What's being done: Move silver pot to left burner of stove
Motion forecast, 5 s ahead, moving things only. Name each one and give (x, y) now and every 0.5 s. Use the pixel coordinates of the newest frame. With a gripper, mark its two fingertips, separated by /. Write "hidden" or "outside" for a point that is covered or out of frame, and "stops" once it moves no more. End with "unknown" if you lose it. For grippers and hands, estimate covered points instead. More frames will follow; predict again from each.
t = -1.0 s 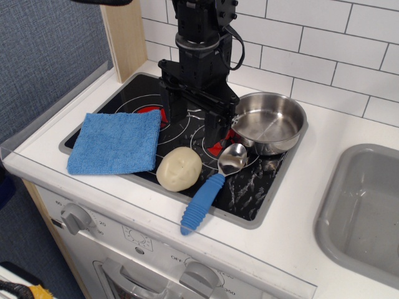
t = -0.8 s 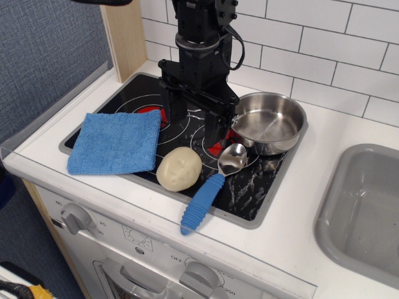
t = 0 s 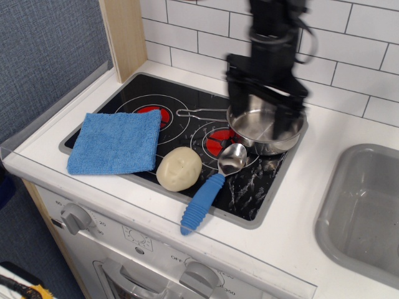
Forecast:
silver pot: (264, 123) (264, 123) (263, 123) (262, 116) (259, 104) (204, 80) (170, 88) (161, 89) (162, 89) (164, 89) (166, 89)
black robot gripper: (237, 116)/(277, 138) (275, 123)/(310, 142) (285, 136)/(303, 146) (287, 139)/(295, 145) (287, 120)/(295, 125) (228, 99)/(235, 103) (190, 105)/(198, 110) (181, 109)/(189, 114) (182, 111)/(190, 115) (179, 111)/(194, 121) (167, 78)/(198, 97)

